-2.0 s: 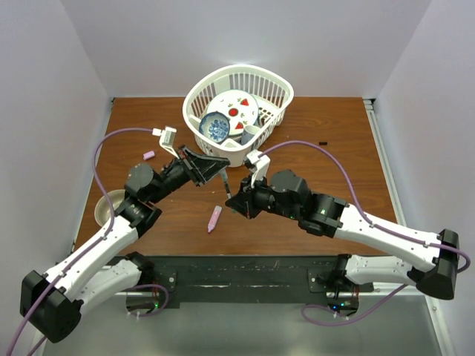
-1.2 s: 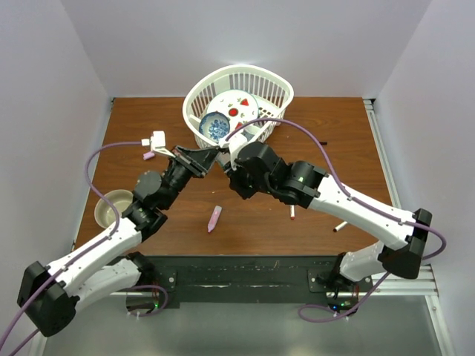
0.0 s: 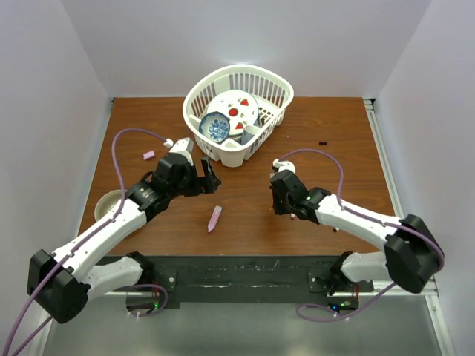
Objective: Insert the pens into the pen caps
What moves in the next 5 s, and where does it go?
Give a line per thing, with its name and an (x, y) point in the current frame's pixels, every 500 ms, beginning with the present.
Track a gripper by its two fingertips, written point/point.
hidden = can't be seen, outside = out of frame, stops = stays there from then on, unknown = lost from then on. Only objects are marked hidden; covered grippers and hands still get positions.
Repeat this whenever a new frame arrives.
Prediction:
white marker pen: (345, 222) (345, 222) (345, 222) (345, 222) (345, 222) (334, 212) (296, 190) (267, 189) (262, 188) (253, 187) (229, 178)
robot's left gripper: (196, 184)/(219, 182) (188, 191)/(212, 189) (185, 185)/(210, 186) (188, 184)/(212, 188) (189, 184)/(212, 188) (199, 181)/(219, 188) (231, 186)/(241, 194) (257, 200)/(262, 206) (267, 196)/(267, 197) (260, 196)/(260, 196) (231, 184)/(231, 184)
robot's right gripper: (276, 205)/(276, 205) (274, 210)/(279, 209) (294, 198)/(302, 199) (349, 212)/(356, 218) (347, 217)/(351, 221) (340, 211)/(340, 212) (294, 184)/(295, 184) (265, 184)/(266, 184) (262, 182)/(262, 182) (267, 169)/(278, 171) (314, 139)/(325, 145)

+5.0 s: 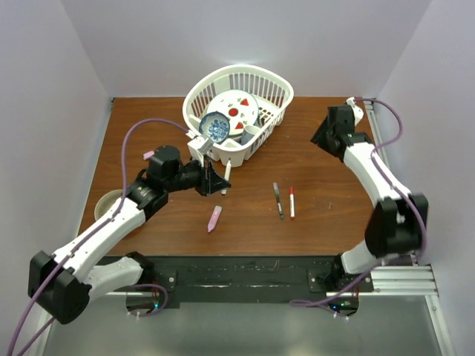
white marker pen: (226, 177) (215, 177) (215, 177) (215, 177) (215, 177) (214, 177) (212, 177) (212, 177) (219, 182) (236, 190) (250, 194)
small black pen cap: hidden (323, 143) (323, 143) (323, 143) (323, 144) (318, 160) (311, 187) (310, 188) (310, 189) (300, 184) (285, 176)
robot's left gripper: (229, 183)/(230, 183) (217, 182)/(218, 182) (217, 182)/(217, 182) (217, 182)/(217, 182) (217, 182)/(217, 182) (216, 181)/(216, 182) (215, 182)/(215, 182) (215, 183)/(215, 183) (219, 185)/(220, 185) (242, 206)/(243, 206) (258, 209)/(259, 209)
robot's right gripper: (315, 139)/(326, 146) (326, 135)/(331, 140) (324, 139)/(329, 145) (324, 137)/(329, 144) (322, 140)/(327, 146) (323, 151)/(324, 152) (311, 187)/(314, 188) (310, 186)/(315, 188) (312, 186)/(313, 187) (303, 184)/(305, 185) (284, 164)/(285, 165)

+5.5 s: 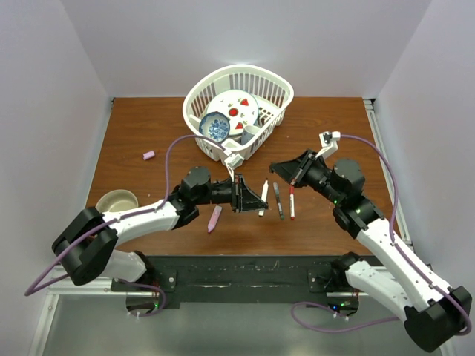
robot's right gripper: (272, 165)/(272, 166) (270, 170)/(270, 170) (270, 171)/(271, 171) (271, 171)/(272, 171) (271, 171)/(272, 171) (273, 170)/(273, 170) (274, 173)/(275, 173) (272, 172)/(273, 172) (274, 172)/(275, 172) stops

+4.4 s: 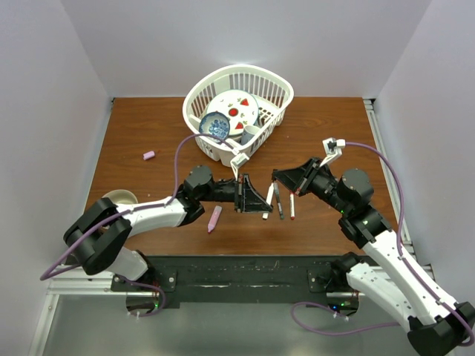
white marker pen: (269, 200) (270, 198) (269, 197) (260, 193) (253, 192) (253, 196) (255, 200) (258, 200) (259, 192) (258, 194) (258, 197)
small black pen cap: (274, 176) (275, 176) (274, 178) (263, 174) (254, 173) (255, 178) (258, 182) (261, 182) (262, 173) (260, 176) (260, 179)
robot's left gripper: (273, 208)/(273, 209) (274, 205)/(274, 205) (272, 203)/(272, 203) (270, 191)/(270, 191) (258, 199)/(258, 199) (257, 203)/(257, 204) (259, 206)/(259, 207) (262, 207)/(262, 207) (264, 197)/(264, 198) (263, 201)/(263, 201) (262, 203)/(262, 204)
robot's right gripper: (274, 172)/(275, 172) (275, 174)/(275, 174) (272, 177)/(273, 177) (269, 183)/(274, 182) (264, 163)/(271, 158) (249, 170)/(254, 165) (251, 174)/(252, 174) (255, 175)/(256, 174) (254, 186)/(256, 184) (253, 178)/(260, 173) (254, 173)/(255, 173)

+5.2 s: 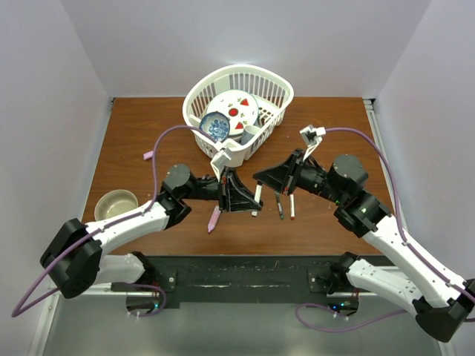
dark green pen with grey cap: (278, 200) (278, 200) (278, 200) (278, 200) (278, 200) (278, 200) (278, 200) (274, 199) (266, 197) stops
white marker pen: (258, 198) (259, 199) (260, 198) (262, 196) (263, 192) (282, 198) (284, 201) stops
small black pen cap: (260, 180) (262, 181) (265, 181) (267, 179) (268, 174) hidden hidden (284, 189) (284, 190) hidden hidden
robot's left gripper: (262, 204)/(262, 204) (264, 204)/(264, 204) (263, 203)/(263, 203) (266, 200)/(266, 201) (261, 186)/(260, 194) (234, 183)/(247, 195) (198, 194)/(220, 191) (187, 197)/(209, 190) (181, 187)/(203, 183) (168, 179)/(190, 178) (159, 178)/(181, 179)
robot's right gripper: (254, 176)/(255, 175) (256, 178)/(257, 177) (257, 180)/(258, 179) (259, 180)/(260, 179) (263, 167)/(264, 166) (279, 175)/(281, 174) (283, 183)/(285, 183) (281, 187)/(285, 187) (258, 181)/(269, 177) (220, 209)/(227, 195) (216, 224)/(212, 208)

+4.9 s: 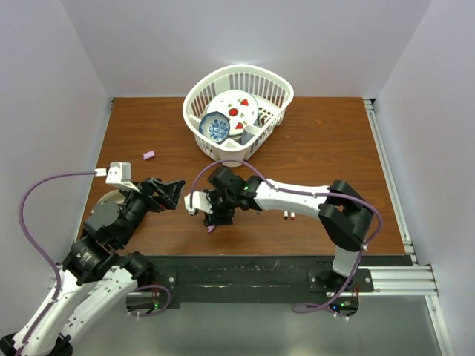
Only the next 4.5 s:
pink highlighter: (215, 219) (214, 218) (213, 214) (211, 196) (209, 198) hidden (221, 199) (230, 200) (247, 197) (261, 198)
robot's left gripper: (160, 179)/(183, 179) (153, 176)/(176, 177) (158, 185)/(177, 177) (180, 196)/(196, 183) (198, 190)/(203, 187) (209, 185)/(209, 185) (224, 184)/(224, 184) (221, 176)/(230, 184) (166, 131)/(189, 128) (131, 143)/(149, 136)
robot's right gripper: (216, 222)/(213, 205) (215, 219)/(213, 213) (221, 221)/(222, 217) (210, 198)/(213, 194) (207, 200)/(210, 197) (206, 212)/(215, 201) (216, 213)/(218, 206) (225, 212)/(225, 210) (241, 209)/(242, 207) (255, 211)/(256, 208)

